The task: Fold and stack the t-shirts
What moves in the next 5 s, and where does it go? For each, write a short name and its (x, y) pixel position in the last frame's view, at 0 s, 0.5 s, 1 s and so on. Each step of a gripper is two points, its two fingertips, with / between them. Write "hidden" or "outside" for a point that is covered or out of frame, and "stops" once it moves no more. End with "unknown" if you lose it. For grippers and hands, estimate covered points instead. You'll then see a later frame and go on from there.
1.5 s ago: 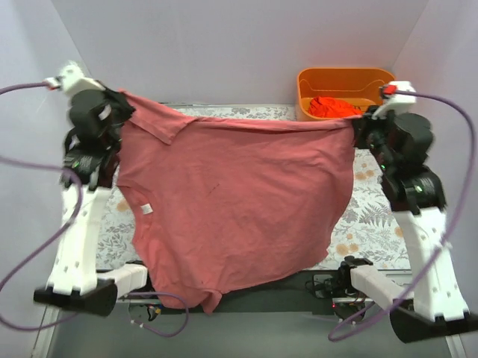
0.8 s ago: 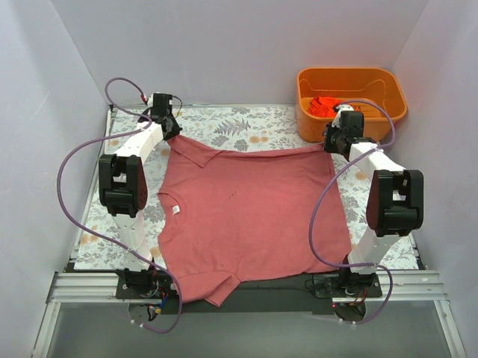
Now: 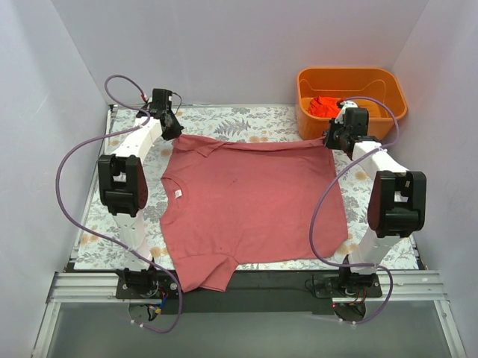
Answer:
salmon pink t-shirt: (246, 205) (247, 209) (248, 214) stops
robot's left gripper: (176, 136)/(178, 135) (171, 150)/(173, 149) (173, 179)/(175, 178) (178, 189)/(179, 187) (181, 192)/(182, 191) (183, 170)/(184, 169) (185, 160)/(187, 159) (186, 160)/(188, 159) (187, 160)/(189, 159) (187, 160)/(188, 159) (179, 160)/(180, 158)
robot's right gripper: (325, 141)/(325, 141) (332, 159)/(332, 159) (331, 170)/(331, 170) (330, 178)/(330, 178) (326, 178)/(337, 180) (285, 169)/(296, 166) (220, 184)/(225, 179) (204, 187)/(208, 182) (202, 184)/(206, 178) (205, 180)/(205, 180) (207, 184)/(207, 184)

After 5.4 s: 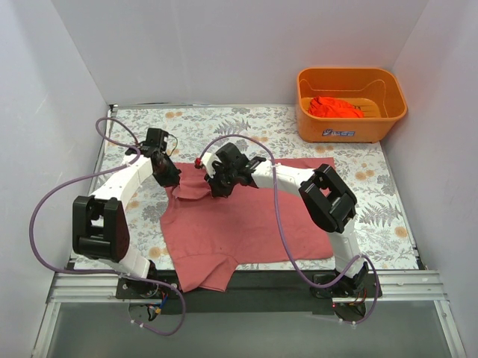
robot's left gripper: (177, 184)/(179, 183) (177, 199)/(178, 197) (177, 203)/(179, 202) (169, 208)/(178, 200) (166, 181)/(173, 174) (168, 177)/(176, 170) (169, 178)/(176, 173) (169, 178)/(176, 172) (168, 174)/(170, 172) (166, 173)/(168, 171) (158, 174)/(171, 164)
robot's right gripper: (213, 196)/(213, 196) (220, 202)/(220, 202) (221, 203)/(221, 203) (228, 203)/(232, 194) (308, 171)/(318, 172) (328, 177)/(335, 183) (327, 177)/(331, 180) (328, 175)/(331, 179) (330, 176)/(330, 176) (336, 178)/(336, 178) (337, 173)/(342, 177)

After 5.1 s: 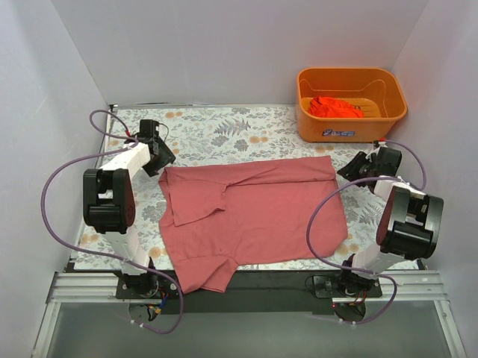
salmon pink t-shirt: (248, 217) (248, 217) (248, 217) (248, 217) (247, 216) (247, 206) (246, 203) stops
robot's left gripper: (158, 173)/(170, 163) (179, 177)/(187, 172) (178, 192)/(185, 186) (171, 179)/(180, 170) (168, 172)/(172, 168) (173, 155)/(178, 150) (159, 154)/(171, 142) (159, 212)/(173, 202) (167, 220)/(174, 214) (175, 217)/(178, 214) (173, 207)/(177, 204)
robot's right gripper: (338, 171)/(343, 175) (313, 153)/(317, 156) (324, 163)/(326, 167) (325, 156)/(327, 160) (316, 161)/(319, 165) (319, 153)/(321, 157) (326, 155)/(331, 158) (313, 191)/(322, 192) (320, 205)/(327, 206) (321, 214)/(324, 214) (316, 196)/(323, 197)

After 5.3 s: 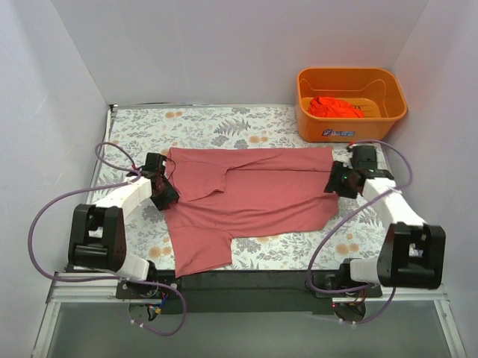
robot's left gripper: (169, 207)/(176, 202) (161, 193)/(171, 186) stops
robot's right gripper: (326, 191)/(339, 194) (323, 210)/(333, 220) (316, 181)/(324, 187) (326, 197)/(338, 203) (318, 211)/(329, 221) (312, 191)/(322, 198) (317, 188)/(330, 194) (335, 216)/(340, 219) (327, 214)/(332, 217) (322, 205)/(329, 209) (313, 201)/(320, 205)

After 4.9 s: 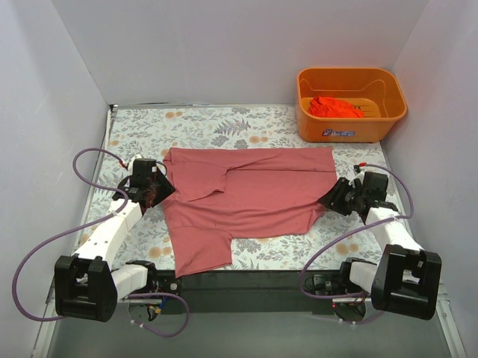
robot's left gripper: (162, 196)/(172, 189) (163, 196)/(172, 189) (163, 196)/(172, 189) (163, 196)/(173, 189) (163, 197)/(173, 190) (160, 201)/(171, 193) (160, 219)/(170, 211) (163, 228)/(171, 221) (165, 234)/(173, 228) (166, 231)/(174, 224) (169, 230)/(170, 229)
robot's right gripper: (318, 200)/(325, 204) (315, 205)/(322, 209) (321, 208)/(329, 210) (320, 209)/(325, 211) (337, 212)/(339, 213) (332, 218)/(345, 223) (312, 214)/(324, 216) (310, 210)/(322, 212) (310, 211)/(322, 212) (310, 211)/(322, 212) (319, 211)/(331, 213)

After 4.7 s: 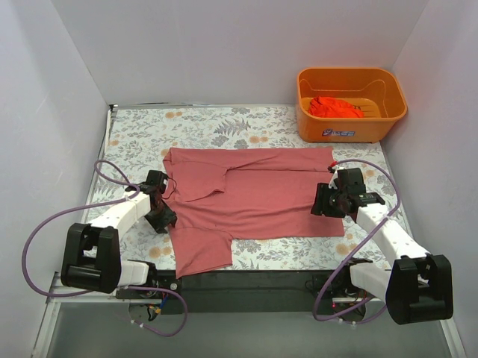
salmon pink t-shirt: (246, 200) (246, 200) (246, 200) (246, 200) (246, 200) (246, 201) (245, 199) (244, 191) (245, 183) stops
robot's left gripper: (167, 231)/(173, 226) (170, 229)/(171, 228) (174, 226)/(175, 225) (174, 225)/(176, 224) (174, 224)/(176, 223) (174, 221)/(175, 220) (166, 217)/(168, 216) (165, 206)/(166, 205) (168, 185)/(170, 184) (170, 180)/(172, 179) (170, 179)/(172, 178)
robot's right gripper: (312, 211)/(324, 212) (329, 213)/(342, 217) (339, 224)/(347, 228) (337, 228)/(345, 232) (338, 231)/(340, 232) (342, 231)/(342, 231) (345, 220)/(345, 220) (342, 208)/(342, 208) (342, 190)/(342, 190) (341, 185)/(341, 185) (340, 184)/(340, 184)

